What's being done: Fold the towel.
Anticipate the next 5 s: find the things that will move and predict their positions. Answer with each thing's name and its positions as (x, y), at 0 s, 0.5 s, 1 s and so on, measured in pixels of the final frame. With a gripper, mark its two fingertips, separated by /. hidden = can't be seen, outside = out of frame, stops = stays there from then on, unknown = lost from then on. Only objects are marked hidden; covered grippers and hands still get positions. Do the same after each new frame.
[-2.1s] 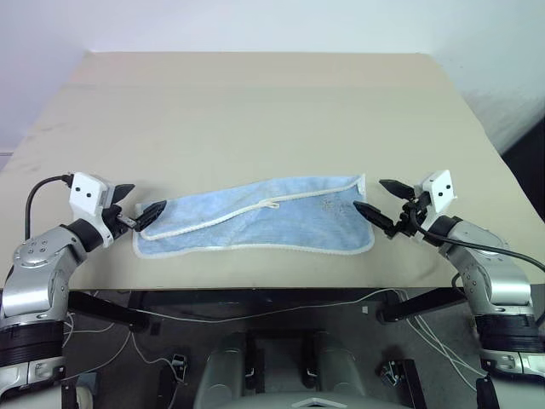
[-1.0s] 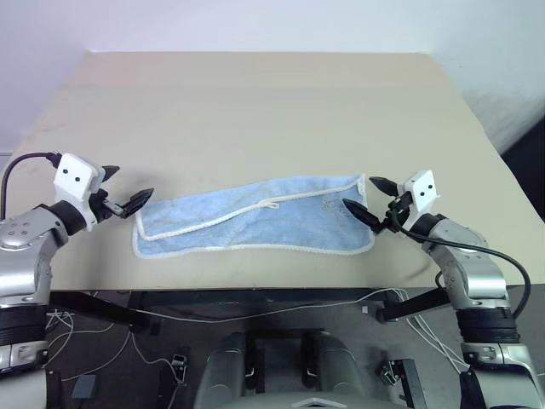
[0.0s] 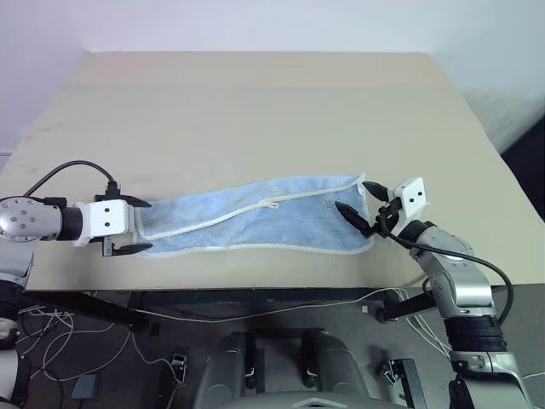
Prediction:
light blue towel: (259, 217) (259, 217) (259, 217) (258, 216) (258, 216) (258, 216) (258, 174) (258, 104) (256, 132) (257, 207) (254, 202)
left gripper: (152, 205)/(153, 245) (149, 207)/(149, 233) (145, 211)/(142, 220) (141, 194)/(141, 200) (143, 197)/(144, 203) (147, 203)/(147, 209) (137, 151)/(139, 156) (119, 63)/(123, 67) (119, 149)/(121, 153) (126, 238)/(129, 243) (132, 216)/(135, 221)
right gripper: (362, 182)/(335, 201) (362, 182)/(334, 201) (362, 181)/(334, 201) (356, 172)/(331, 201) (351, 173)/(338, 193) (348, 175)/(347, 182) (365, 127)/(365, 132) (393, 47)/(393, 53) (389, 135)/(388, 139) (396, 210)/(397, 216) (372, 178)/(373, 182)

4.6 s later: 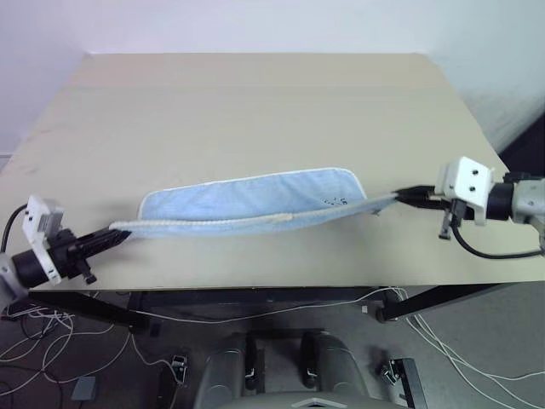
left gripper: (128, 228)/(131, 232) (133, 214)/(136, 218) (137, 210)/(140, 214) (138, 218)/(141, 222) (137, 219)/(141, 223) (127, 211)/(142, 216) (112, 202)/(142, 207) (97, 199)/(129, 199) (133, 190)/(161, 203) (163, 186)/(189, 208) (182, 190)/(206, 211)
right gripper: (392, 193)/(393, 198) (367, 174)/(368, 178) (359, 164)/(361, 168) (367, 167)/(368, 171) (360, 170)/(361, 174) (367, 156)/(360, 173) (379, 137)/(361, 171) (375, 135)/(353, 167) (369, 172)/(358, 180) (363, 200)/(356, 188) (357, 209)/(347, 188)

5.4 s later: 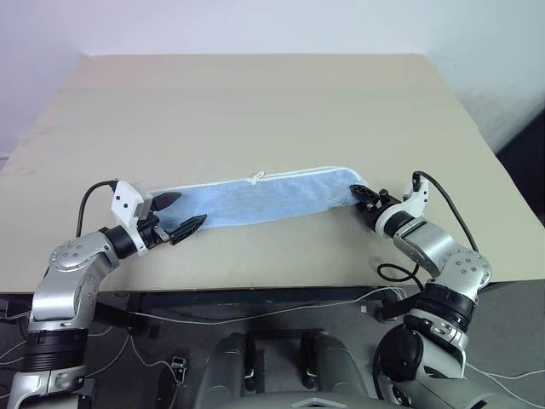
light blue towel: (250, 200) (263, 197) (295, 195) (280, 198) (274, 199) (274, 199) (274, 199) (274, 199) (278, 199) (267, 196) (235, 189)
left gripper: (181, 194)/(207, 215) (184, 192)/(209, 213) (187, 192)/(213, 213) (190, 194)/(215, 214) (192, 196)/(218, 213) (193, 205)/(220, 210) (191, 226)/(216, 220) (198, 222)/(203, 215) (198, 208)/(204, 199) (183, 202)/(186, 198) (159, 167)/(162, 164)
right gripper: (356, 204)/(350, 186) (369, 192)/(366, 186) (378, 174)/(376, 173) (324, 188)/(321, 191) (310, 201)/(303, 208) (326, 177)/(310, 195) (312, 182)/(307, 189) (307, 162)/(299, 170) (317, 150)/(308, 158) (321, 150)/(313, 159) (331, 148)/(322, 156)

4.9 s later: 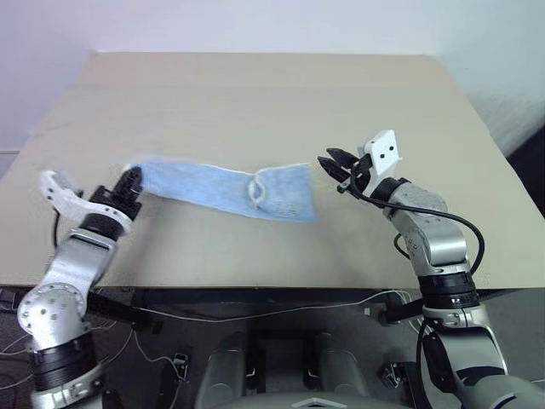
light blue towel: (228, 190) (260, 187) (263, 192) (264, 193) (263, 193) (262, 196) (261, 195) (257, 195) (253, 195) (251, 194) (356, 151)
left gripper: (136, 170)/(139, 167) (250, 152)/(253, 152) (285, 181)/(293, 185) (278, 183)/(291, 190) (254, 186)/(259, 189) (232, 187)/(235, 189) (204, 183)/(207, 185) (196, 194)/(198, 197) (199, 194)/(202, 196) (203, 193)/(205, 196) (212, 195)/(214, 197)
right gripper: (326, 149)/(318, 157) (348, 145)/(338, 152) (359, 147)/(349, 153) (341, 156)/(333, 161) (295, 180)/(291, 183) (285, 189)/(283, 192) (296, 184)/(293, 183) (290, 195)/(285, 188) (270, 197)/(264, 188) (272, 196)/(268, 192) (368, 149)/(365, 144)

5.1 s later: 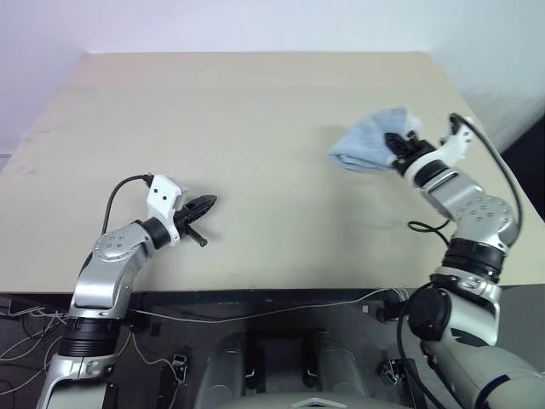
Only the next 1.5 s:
light blue towel: (377, 142) (412, 171) stops
left gripper: (214, 195)/(216, 198) (239, 197)/(242, 200) (243, 197)/(246, 199) (236, 189)/(239, 191)
right gripper: (387, 140)/(385, 135) (429, 193)/(427, 188) (434, 202)/(430, 175) (411, 178)/(392, 166)

